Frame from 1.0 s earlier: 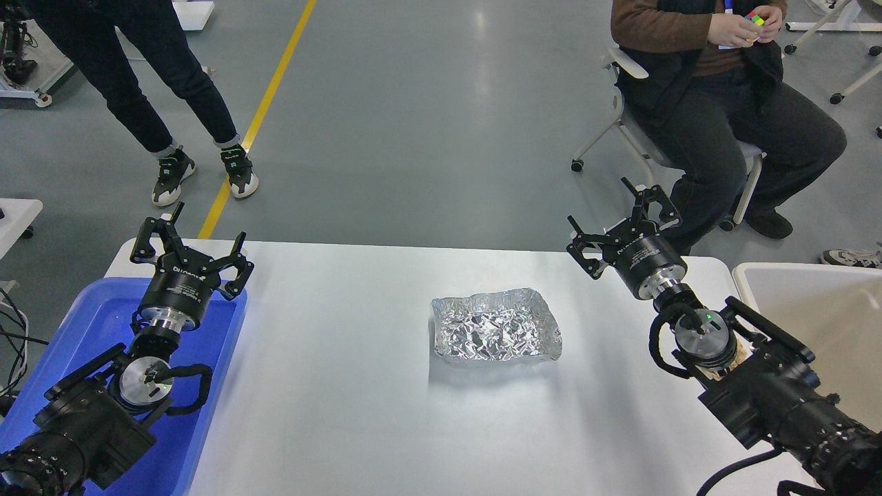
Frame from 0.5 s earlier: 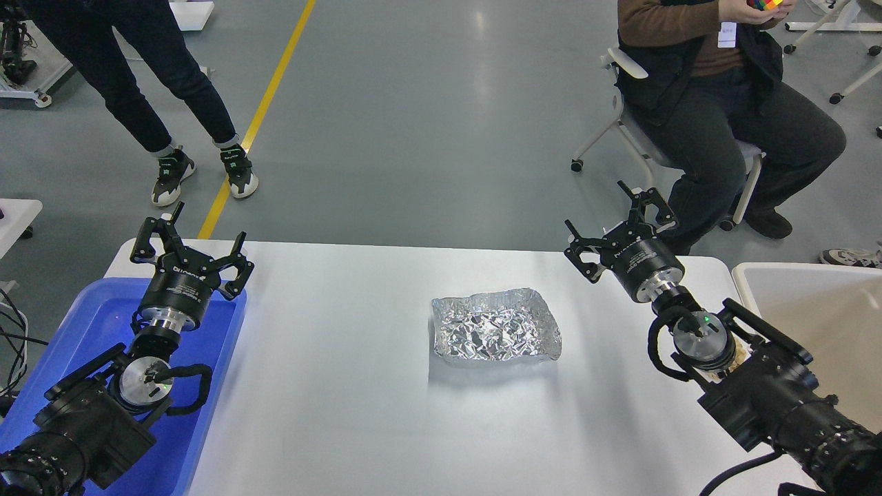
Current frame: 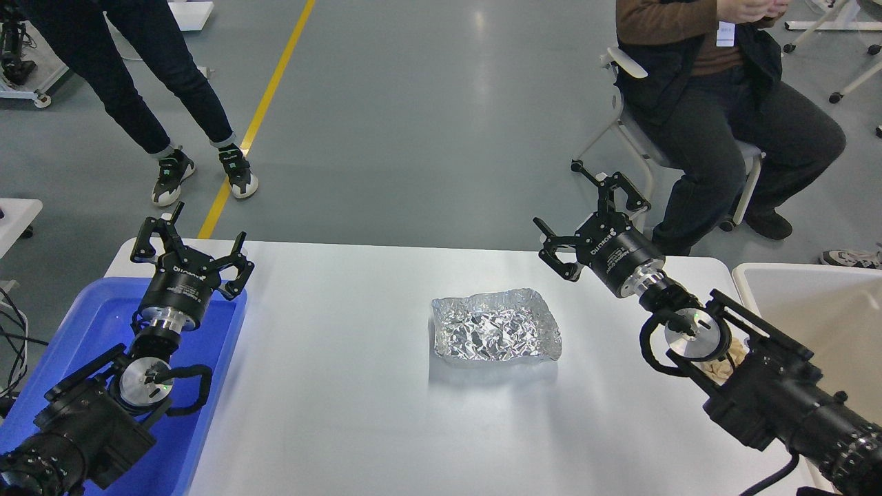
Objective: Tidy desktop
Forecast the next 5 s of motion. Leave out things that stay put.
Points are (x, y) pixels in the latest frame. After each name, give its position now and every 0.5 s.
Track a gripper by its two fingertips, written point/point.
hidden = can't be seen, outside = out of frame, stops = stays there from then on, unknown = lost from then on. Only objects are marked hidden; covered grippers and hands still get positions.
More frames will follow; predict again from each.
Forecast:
robot's right gripper: (577, 167)/(537, 213) (506, 188)/(506, 236) (486, 250)/(517, 269) (516, 279)/(553, 283) (508, 291)/(547, 290) (520, 302)/(559, 300) (531, 310)/(565, 305) (533, 312)/(561, 307) (540, 315)/(551, 313) (544, 319)/(544, 319) (527, 306)/(527, 306)

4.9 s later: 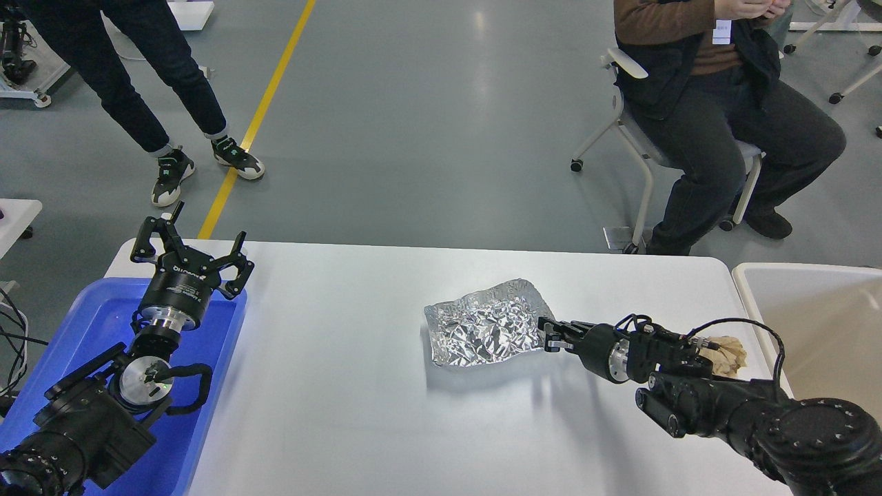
crumpled aluminium foil tray: (488, 325) (480, 294) (540, 237) (707, 233) (856, 246) (876, 306) (868, 351) hidden hidden hidden hidden
robot's right gripper: (531, 309)/(531, 309) (531, 279)/(531, 279) (590, 227)/(590, 227) (754, 207)/(754, 207) outside outside outside outside outside (815, 180)/(773, 224) (678, 154)/(631, 190)

